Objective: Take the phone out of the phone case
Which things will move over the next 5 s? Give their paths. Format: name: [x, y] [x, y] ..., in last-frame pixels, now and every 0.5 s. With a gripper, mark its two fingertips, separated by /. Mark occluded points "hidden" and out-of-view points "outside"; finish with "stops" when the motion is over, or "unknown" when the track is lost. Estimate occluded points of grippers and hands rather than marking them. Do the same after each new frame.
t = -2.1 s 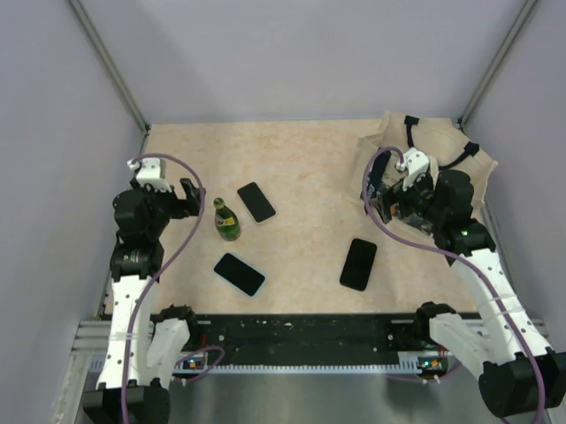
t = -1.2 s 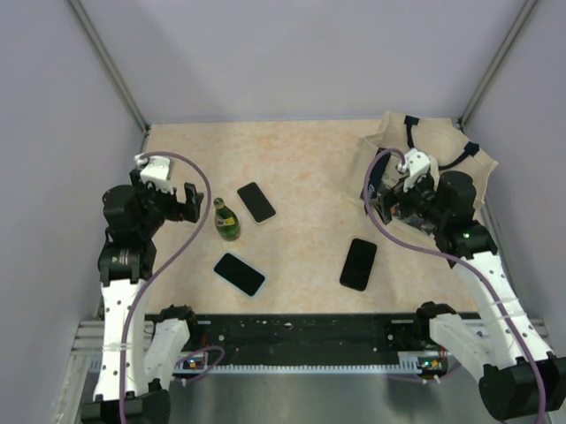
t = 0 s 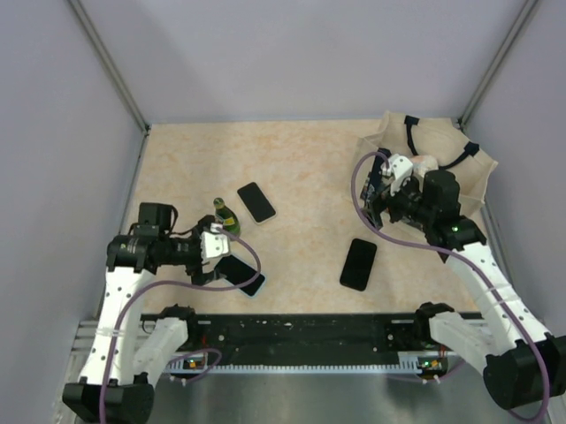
phone in light blue case: [240, 274] [240, 274] [240, 274] [240, 274] [240, 274] [240, 274] [240, 273] [247, 268] [265, 245] [283, 230] [292, 224]
robot's left gripper: [222, 240]/[226, 275] [240, 249]/[235, 281] [247, 253]/[236, 281] [245, 259]/[231, 286] [246, 260]/[232, 286] [246, 262]/[232, 286] [243, 262]/[232, 285] [245, 257]/[238, 282] [261, 227]/[262, 253] [271, 213]/[277, 239] [273, 211]/[281, 236]
robot's right gripper: [360, 210]/[384, 188] [359, 212]/[383, 191] [360, 213]/[383, 192] [360, 213]/[383, 192] [360, 213]/[383, 192] [360, 213]/[383, 192] [359, 213]/[383, 192] [357, 215]/[380, 194] [326, 225]/[341, 203] [302, 219]/[312, 206] [295, 226]/[301, 217]

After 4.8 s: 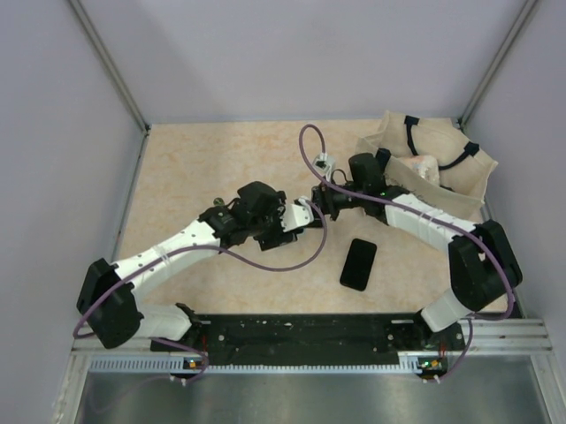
phone in light blue case: [291, 224] [293, 222] [295, 224] [298, 222] [300, 218] [301, 218] [299, 215] [298, 216] [296, 222] stops
robot's left gripper: [272, 212]/[280, 237] [275, 210]/[284, 235] [278, 209]/[287, 233] [263, 206]/[272, 232] [276, 205]/[281, 231] [282, 208]/[285, 233] [288, 223]/[288, 226] [281, 221]/[281, 224] [278, 224]/[278, 228] [280, 226]/[281, 230] [280, 211]/[284, 234]
robot's right gripper: [296, 225]/[304, 215] [293, 222]/[294, 220] [301, 228]/[301, 227] [312, 219]/[312, 217] [315, 215]/[316, 213] [316, 215]/[316, 212] [315, 210]/[314, 207] [317, 218]/[318, 198] [314, 228]/[315, 210] [310, 229]/[310, 222] [310, 229]/[310, 227]

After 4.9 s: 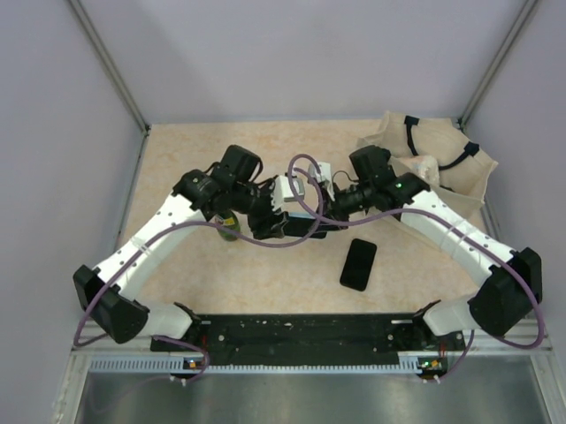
phone in light blue case: [297, 224] [298, 218] [298, 215] [299, 217] [300, 218] [304, 217] [309, 217] [311, 218] [313, 221] [311, 223] [299, 216]
robot's left gripper: [280, 214]/[283, 235] [264, 187]/[271, 209] [277, 197]/[279, 207] [278, 199]/[278, 203] [281, 202]/[281, 203] [284, 198]/[284, 198] [287, 200]/[287, 200] [289, 200]/[289, 200] [291, 206]/[292, 206] [291, 206]/[292, 208] [283, 199]/[284, 217]
robot's right gripper: [309, 229]/[309, 226] [312, 221]/[312, 219] [312, 219]/[312, 217] [312, 220]/[312, 217] [315, 223]/[315, 220] [318, 218]/[318, 215] [322, 219]/[322, 217] [323, 220]/[323, 217] [325, 225]/[325, 223] [324, 227]/[324, 224] [314, 221]/[314, 218]

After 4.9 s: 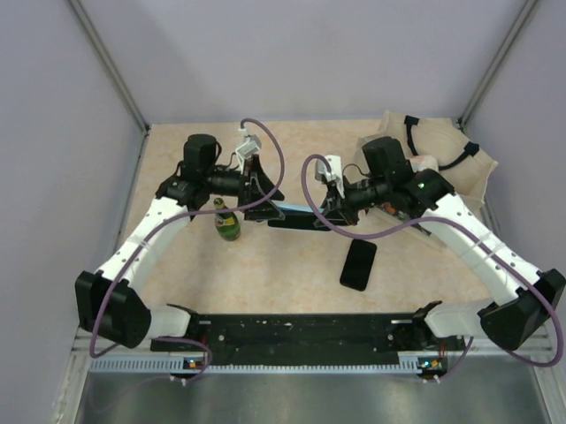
phone in light blue case: [299, 217] [295, 206] [295, 207] [297, 213] [300, 215] [300, 215] [302, 216] [303, 221] [304, 222] [307, 229] [310, 231]
robot's left gripper: [285, 198]/[286, 215] [282, 209]/[282, 227] [288, 212]/[289, 214] [291, 218]/[291, 221] [289, 218]/[290, 222] [290, 220]/[291, 223] [294, 208]/[296, 230] [281, 211]/[280, 240] [284, 219]/[283, 231] [286, 233]/[285, 237] [284, 234]/[283, 240]
robot's right gripper: [315, 221]/[315, 219] [310, 211]/[310, 209] [308, 213]/[308, 211] [309, 223]/[309, 204] [309, 233]/[309, 214] [307, 230]/[307, 218] [308, 227]/[308, 225] [315, 232]/[315, 230] [315, 233]/[315, 231] [317, 236]/[317, 234] [317, 241]/[317, 239]

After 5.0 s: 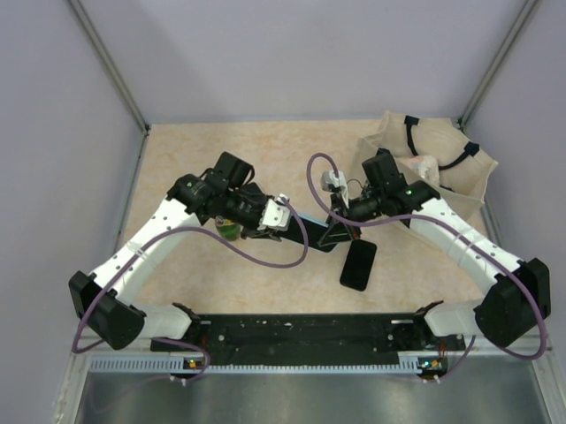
robot's left gripper: [284, 234]/[283, 240] [283, 231]/[280, 238] [281, 223]/[279, 229] [279, 221]/[279, 225] [265, 200]/[265, 234] [284, 190]/[289, 212] [299, 196]/[302, 205] [301, 205]/[302, 208] [302, 206]/[303, 208] stops

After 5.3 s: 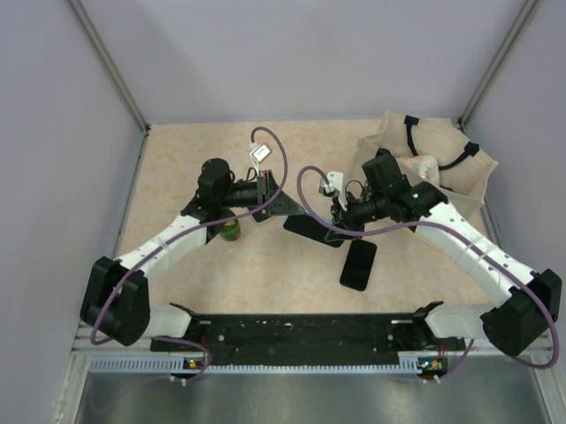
phone in light blue case: [315, 229] [316, 229] [317, 229] [317, 230] [316, 229] [311, 221] [312, 216] [311, 217] [311, 217] [313, 217] [317, 218]
robot's left gripper: [304, 210]/[305, 210] [304, 211]/[305, 210] [304, 212]/[306, 210] [304, 213]/[306, 211] [304, 212]/[306, 209] [300, 202]/[307, 202] [277, 187]/[282, 201] [282, 209]/[283, 230] [283, 208]/[286, 230] [286, 209]/[290, 231] [291, 205]/[297, 228]

